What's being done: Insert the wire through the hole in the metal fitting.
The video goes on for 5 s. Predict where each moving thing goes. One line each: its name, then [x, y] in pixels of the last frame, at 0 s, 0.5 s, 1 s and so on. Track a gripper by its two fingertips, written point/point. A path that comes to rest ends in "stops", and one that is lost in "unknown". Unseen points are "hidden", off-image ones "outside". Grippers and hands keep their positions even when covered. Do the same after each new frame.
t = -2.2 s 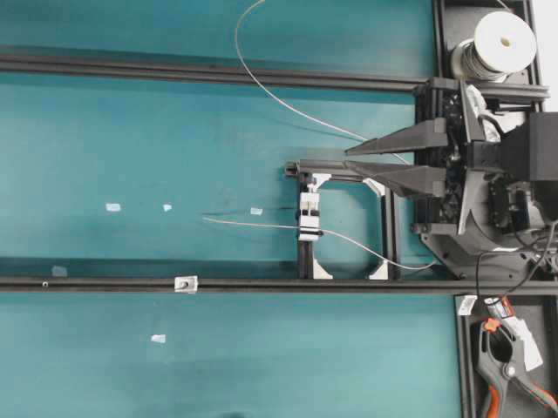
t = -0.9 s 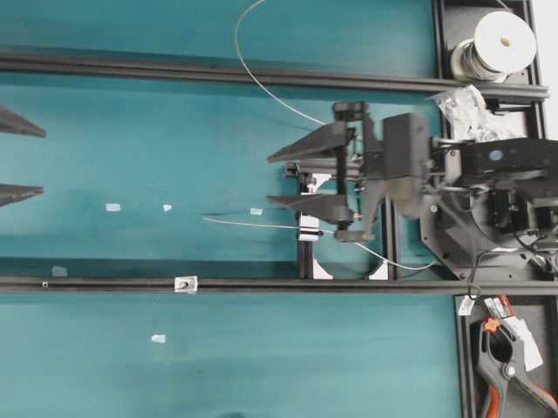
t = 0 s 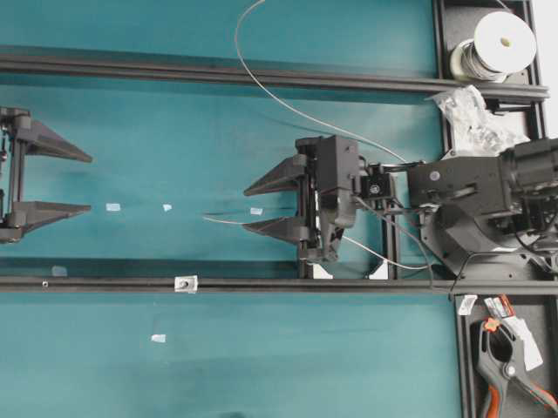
robot's left gripper: [95, 157]/[93, 212] [96, 157]/[94, 212] [96, 158]/[94, 213] [98, 158]/[97, 213] [98, 158]/[96, 213] [98, 158]/[97, 213] [100, 154]/[99, 210] [98, 148]/[97, 205] [93, 141]/[91, 201] [89, 166]/[82, 227] [111, 210]/[99, 268]
robot's right gripper: [250, 228]/[253, 191] [249, 231]/[253, 196] [246, 234]/[251, 200] [242, 234]/[247, 201] [242, 224]/[244, 214] [243, 219]/[244, 218] [244, 214]/[244, 213] [260, 202]/[260, 201] [270, 195]/[270, 194] [290, 228]/[290, 227] [287, 258]/[287, 257]

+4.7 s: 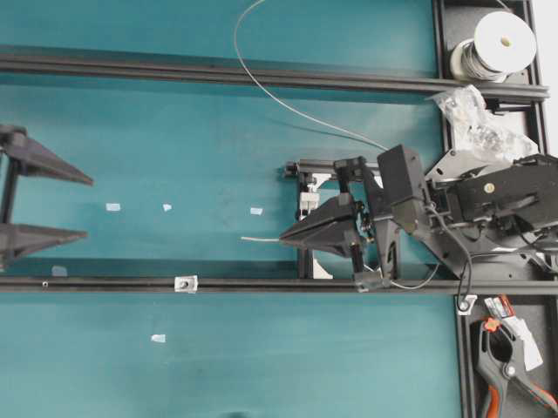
robot's left gripper: [98, 181]/[90, 240] [110, 225]/[96, 284] [116, 247]/[105, 291] [130, 261]/[119, 302] [135, 264]/[125, 305] [138, 265]/[128, 306] stops
robot's right gripper: [290, 239]/[290, 238] [289, 265]/[289, 264] [289, 281]/[289, 280] [280, 288]/[280, 287] [278, 287]/[278, 286] [275, 282]/[275, 281] [266, 278]/[266, 277] [253, 276]/[253, 275] [247, 286]/[247, 285] [242, 290]/[243, 289] [238, 285]/[238, 284]

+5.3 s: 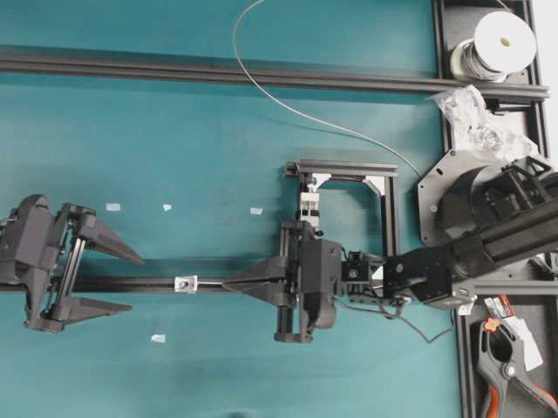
thin grey wire: [310, 118] [309, 118] [308, 118] [308, 118] [307, 118] [307, 118] [307, 118] [307, 118] [307, 118] [302, 118] [295, 116]
robot's left gripper: [143, 266]/[133, 307] [144, 267]/[135, 307] [147, 267]/[138, 308] [150, 264]/[141, 305] [169, 263]/[161, 303] [181, 257]/[175, 296] [182, 279]/[182, 279] [179, 283]/[179, 283] [178, 285]/[178, 285] [162, 286]/[162, 286] [125, 278]/[125, 278]
robot's right gripper: [232, 283]/[232, 282] [220, 284]/[221, 283] [216, 282]/[216, 281] [211, 284]/[211, 283] [208, 286]/[208, 285] [208, 286]/[208, 285] [208, 285]/[208, 284] [208, 286]/[209, 285] [203, 307]/[208, 268] [201, 317]/[208, 259] [204, 315]/[211, 257]

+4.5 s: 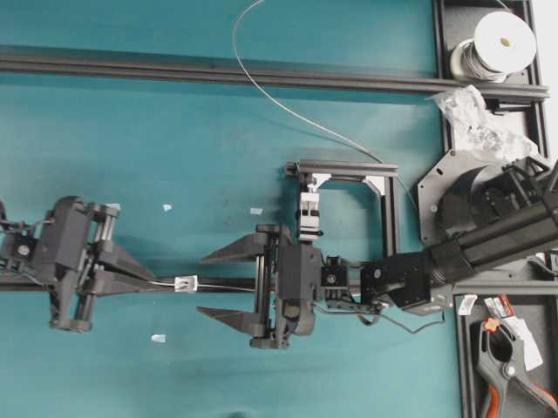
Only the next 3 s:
thin grey wire: [302, 118] [295, 116] stops
robot's left gripper: [160, 286]/[160, 286] [123, 278]/[123, 278] [80, 273]/[80, 273] [77, 282]/[77, 282] [81, 266]/[73, 297] [90, 237]/[78, 297] [95, 219]/[83, 281]
robot's right gripper: [201, 317]/[208, 259] [205, 315]/[212, 257] [205, 315]/[212, 257] [205, 315]/[212, 257] [204, 315]/[211, 257] [205, 314]/[212, 256] [222, 291]/[229, 233]

